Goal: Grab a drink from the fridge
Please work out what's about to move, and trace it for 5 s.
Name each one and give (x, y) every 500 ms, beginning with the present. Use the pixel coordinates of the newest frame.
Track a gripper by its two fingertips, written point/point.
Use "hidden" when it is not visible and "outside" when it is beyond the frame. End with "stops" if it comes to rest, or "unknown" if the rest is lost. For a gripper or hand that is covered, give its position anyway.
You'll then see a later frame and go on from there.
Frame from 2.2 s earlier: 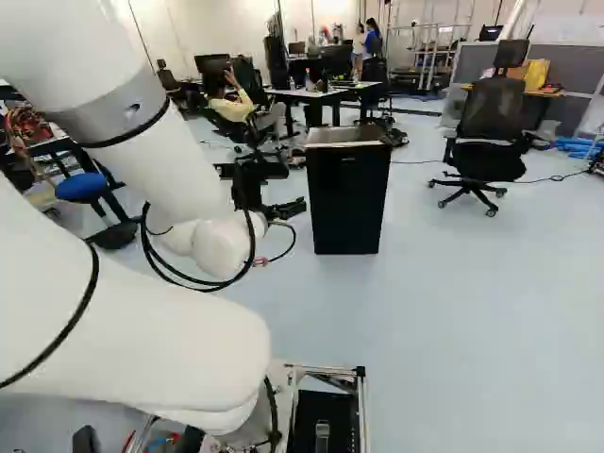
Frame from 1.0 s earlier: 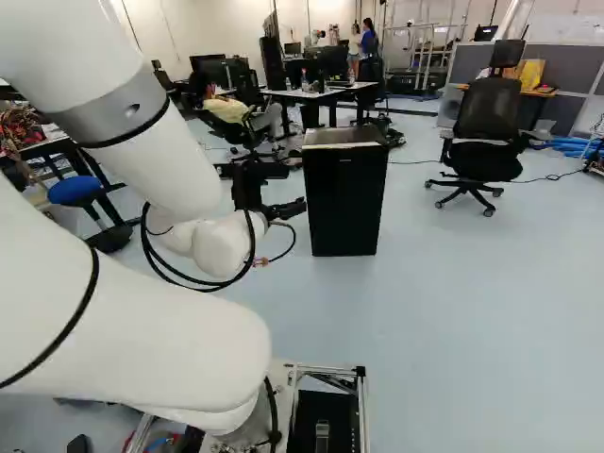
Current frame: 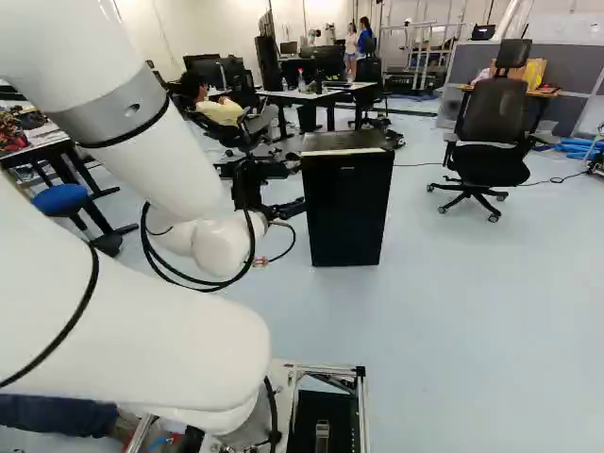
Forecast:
black mini fridge door: (347, 209) (350, 213) (354, 220) (355, 225) (355, 229) stops
black gripper with orange fingertips: (259, 192)/(305, 200) (259, 192)/(305, 200) (259, 192)/(305, 200) (259, 192)/(305, 200) (259, 192)/(305, 200) (259, 192)/(305, 200) (259, 189)/(305, 198) (261, 183)/(303, 193) (263, 181)/(303, 191) (265, 179)/(302, 189) (273, 179)/(306, 191)

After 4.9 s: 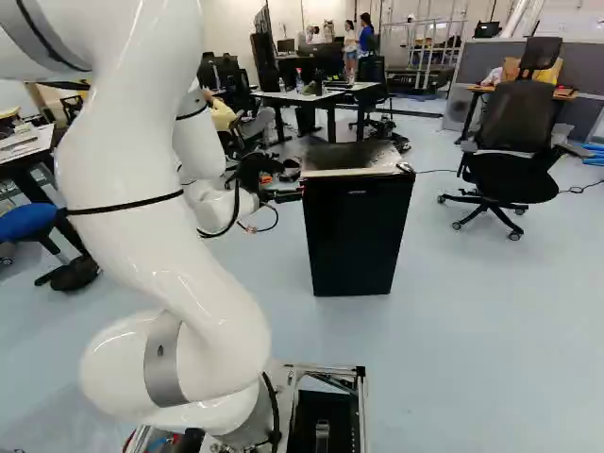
black gripper with orange fingertips: (271, 178)/(305, 190) (280, 182)/(311, 194) (290, 186)/(316, 200) (292, 183)/(317, 198) (294, 181)/(317, 197) (297, 180)/(319, 196) (300, 179)/(321, 196) stops

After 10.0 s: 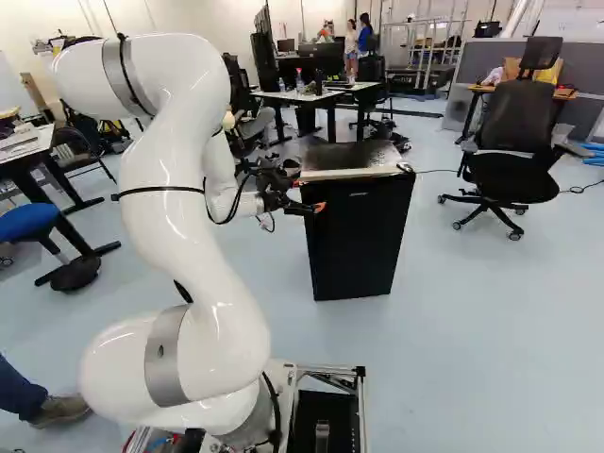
black mini fridge door: (356, 236) (357, 239) (357, 243) (360, 247) (362, 250) (365, 252) (371, 256) (377, 260) (385, 263) (398, 266) (412, 267)
black gripper with orange fingertips: (305, 183)/(326, 204) (306, 190)/(327, 212) (307, 200)/(328, 223) (311, 207)/(331, 231) (318, 208)/(336, 234) (328, 209)/(343, 239) (346, 215)/(356, 248) (364, 220)/(370, 258) (384, 226)/(384, 266) (408, 231)/(401, 273) (431, 234)/(417, 276)

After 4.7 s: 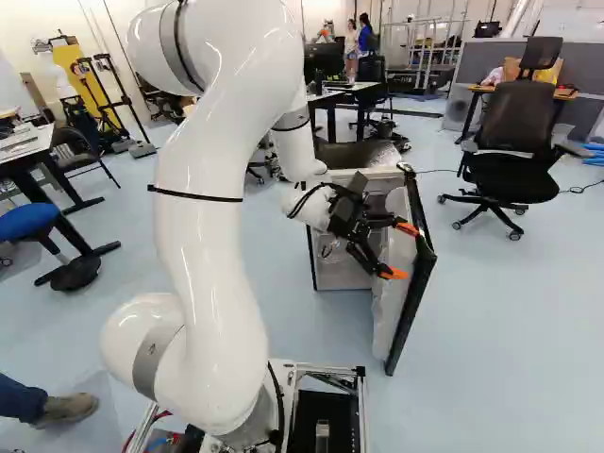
black mini fridge door: (403, 267) (418, 268) (432, 268) (443, 268) (448, 267) stops
black gripper with orange fingertips: (418, 233)/(408, 276) (440, 235)/(424, 277) (462, 236)/(440, 278) (479, 237)/(454, 279) (488, 239)/(461, 280) (478, 232)/(462, 275) (463, 223)/(463, 266) (444, 211)/(460, 251) (426, 203)/(453, 238) (400, 197)/(436, 223) (377, 199)/(416, 218)

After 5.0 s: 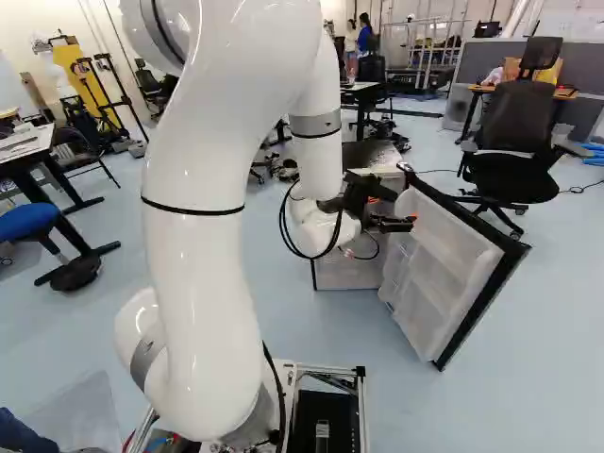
black gripper with orange fingertips: (377, 199)/(416, 218) (354, 202)/(395, 215) (342, 205)/(382, 216) (330, 209)/(368, 217) (322, 213)/(359, 217) (318, 217)/(353, 216) (317, 221)/(348, 215) (319, 225)/(345, 214) (319, 226)/(343, 214) (318, 225)/(340, 214) (317, 225)/(338, 213)

